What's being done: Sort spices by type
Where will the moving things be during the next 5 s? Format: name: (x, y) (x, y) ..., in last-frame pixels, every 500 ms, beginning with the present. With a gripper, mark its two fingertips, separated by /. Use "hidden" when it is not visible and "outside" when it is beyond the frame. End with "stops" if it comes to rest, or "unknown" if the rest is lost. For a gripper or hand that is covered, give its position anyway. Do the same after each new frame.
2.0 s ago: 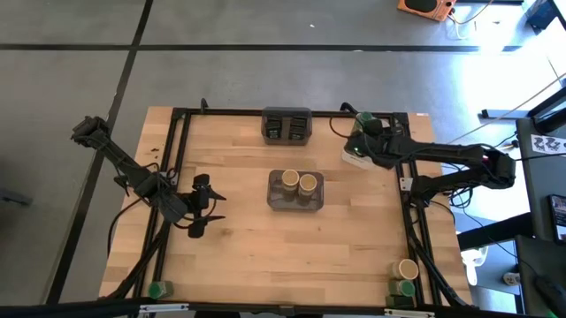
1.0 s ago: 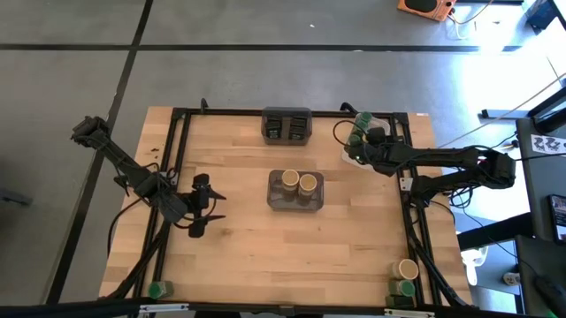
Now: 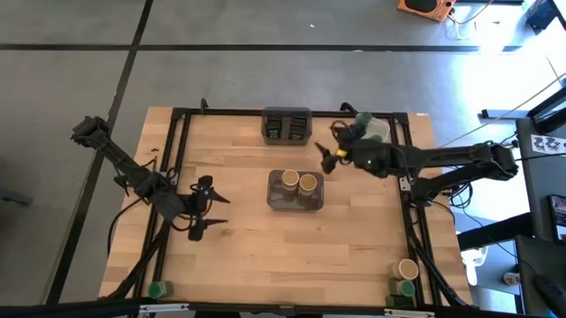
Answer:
robot's left gripper: (230, 203)/(228, 220) (243, 217)/(237, 234) (209, 242)/(205, 260) (173, 263)/(172, 281) (163, 275)/(163, 293) (160, 280)/(161, 298) (160, 267)/(161, 284) (168, 262)/(169, 279) (162, 278)/(162, 296) (161, 282)/(160, 300) (166, 274)/(166, 287)
robot's right gripper: (316, 141)/(329, 128) (288, 161)/(295, 141) (287, 155)/(296, 134) (288, 150)/(299, 129) stops

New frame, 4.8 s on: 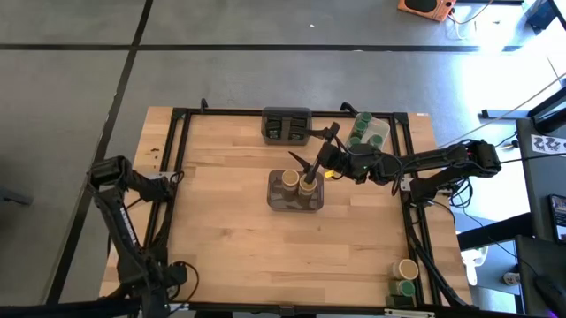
green-capped spice jar: hidden hidden hidden hidden hidden (259, 223) (259, 223) (259, 223) (259, 223) (268, 215) (290, 195)
robot's left gripper: (161, 277)/(161, 294) (179, 246)/(176, 258) (222, 214)/(220, 225) (243, 215)/(241, 227) (247, 213)/(244, 229) (234, 209)/(230, 226) (228, 207)/(224, 224) stops
robot's right gripper: (289, 150)/(299, 130) (289, 150)/(299, 130) (289, 152)/(299, 132) (288, 153)/(298, 133) (288, 154)/(298, 134) (285, 178)/(287, 155) (267, 203)/(268, 182) (257, 232)/(255, 211) (255, 235)/(253, 215) (253, 233)/(252, 219) (258, 225)/(257, 213)

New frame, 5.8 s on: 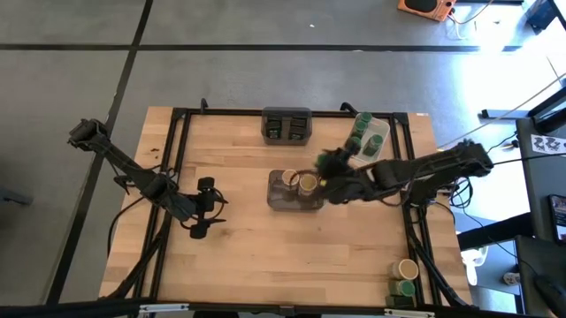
green-capped spice jar: (325, 163) hidden hidden hidden hidden hidden (371, 156) stops
robot's right gripper: (315, 161)/(322, 151) (357, 137)/(367, 133) (364, 140)/(375, 138) (363, 150)/(373, 148) (361, 153)/(374, 151) (352, 150)/(368, 143) (341, 198)/(352, 188) (363, 227)/(380, 222) (392, 254)/(412, 253) (398, 261)/(418, 258) (399, 269)/(418, 264)

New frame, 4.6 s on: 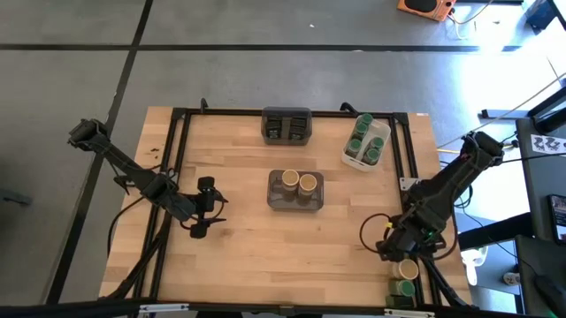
robot's right gripper: (398, 261)/(418, 258) (398, 269)/(418, 265) (401, 271)/(419, 266) (403, 270)/(416, 266) (389, 255)/(401, 251) (386, 246)/(395, 242) (398, 251)/(415, 245) (386, 272)/(410, 268) (401, 273)/(423, 268) stops

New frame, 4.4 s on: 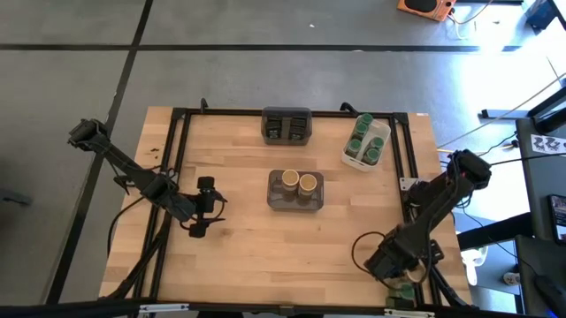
gold-lidded spice jar: (410, 271) (410, 271) (410, 271) (409, 272) (409, 272) (403, 269) (398, 267) (396, 271) (398, 274) stops
robot's right gripper: (406, 274)/(428, 268) (405, 271)/(426, 265) (403, 274)/(424, 268) (398, 272)/(418, 267) (399, 273)/(417, 268) (390, 260)/(405, 255) (385, 257)/(399, 252) (385, 262)/(400, 255) (385, 268)/(395, 257) (392, 273)/(399, 259) (386, 271)/(392, 257)

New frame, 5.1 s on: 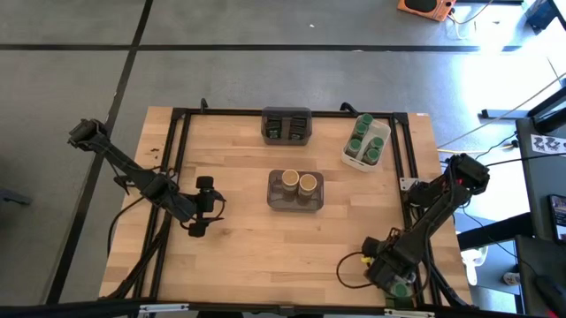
robot's right gripper: (384, 269)/(390, 255) (387, 272)/(397, 260) (389, 269)/(399, 258) (388, 267)/(398, 256) (387, 267)/(397, 256) (377, 272)/(390, 255) (382, 277)/(394, 259) (386, 269)/(395, 256) (348, 251)/(359, 239) (302, 234)/(312, 222) (272, 231)/(280, 217)

